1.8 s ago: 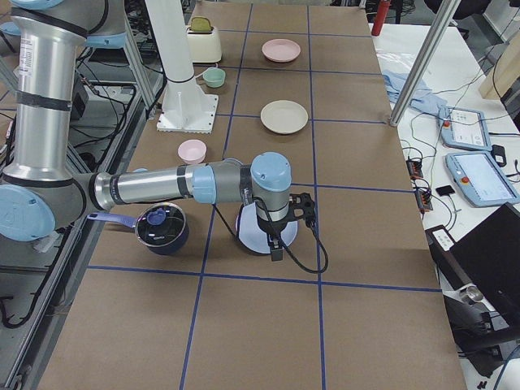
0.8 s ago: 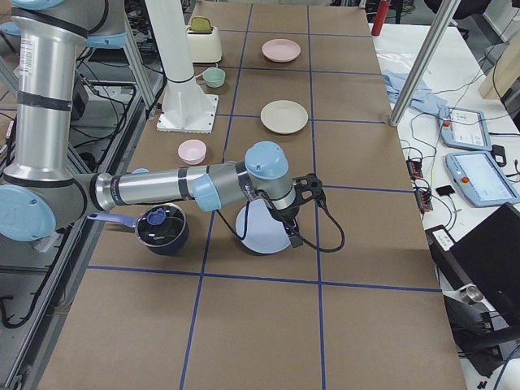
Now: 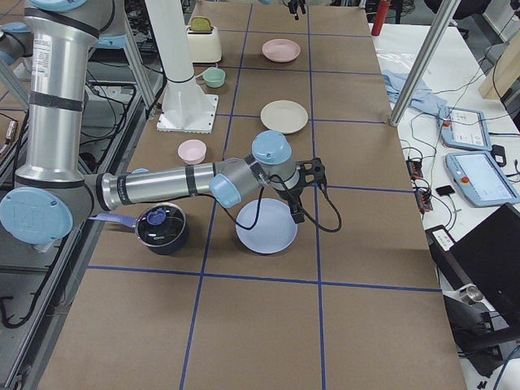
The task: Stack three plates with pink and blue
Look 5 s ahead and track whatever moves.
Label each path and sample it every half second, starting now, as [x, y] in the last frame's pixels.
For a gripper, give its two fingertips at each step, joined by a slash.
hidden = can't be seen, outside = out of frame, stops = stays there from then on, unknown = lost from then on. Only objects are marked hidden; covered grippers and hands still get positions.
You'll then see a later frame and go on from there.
pink plate: [281, 50] [281, 50] [281, 49] [280, 48] [280, 47] [283, 61] [286, 77] [289, 92] [286, 101] [284, 110] [284, 113]
robot's left gripper: [303, 15]/[297, 21] [292, 34]/[288, 38] [286, 41]/[283, 45] [283, 44]/[283, 45] [285, 40]/[285, 40] [295, 32]/[295, 32] [297, 51]/[297, 51] [292, 83]/[292, 84] [288, 93]/[288, 94] [288, 97]/[288, 97] [289, 95]/[289, 98]

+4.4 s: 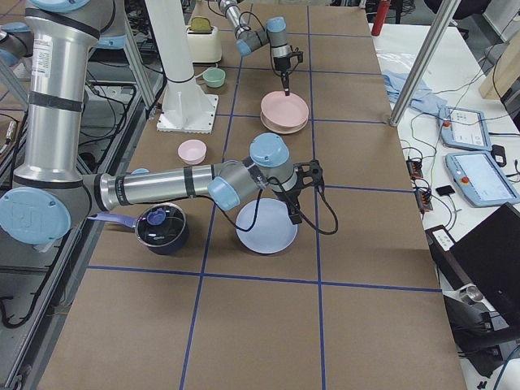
blue plate: [266, 226] [266, 226] [266, 226] [266, 226] [266, 226] [266, 226] [269, 221] [279, 201] [287, 173] [293, 132] [292, 108]
robot's left gripper: [287, 96]/[287, 96] [289, 96]/[289, 99] [289, 76]/[286, 81] [298, 40]/[290, 47] [303, 29]/[294, 37] stops
robot's right gripper: [294, 194]/[299, 219] [294, 194]/[299, 219] [286, 201]/[290, 226] [267, 219]/[269, 244] [264, 237]/[264, 260] [261, 241]/[261, 259] [260, 248]/[260, 258] [271, 237]/[271, 239] [296, 191]/[296, 192] [305, 144]/[305, 145] [288, 126]/[288, 127]

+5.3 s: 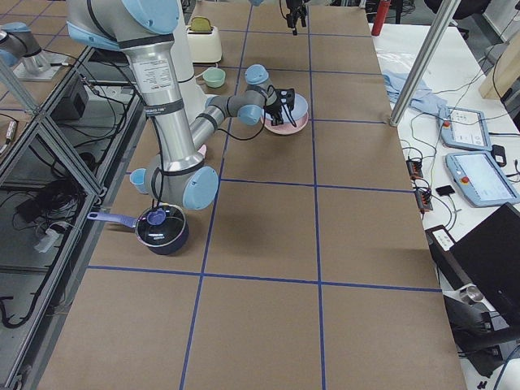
robot's left gripper: [303, 29]/[295, 36] [303, 29]/[295, 36] [303, 29]/[295, 37] [305, 19]/[298, 27] outside/[294, 3] outside outside outside stops
robot's right gripper: [282, 123]/[282, 124] [283, 125]/[283, 126] [296, 118]/[294, 131] [316, 126]/[318, 142] [320, 171]/[329, 192] [286, 222]/[292, 248] [273, 235]/[276, 262] stops

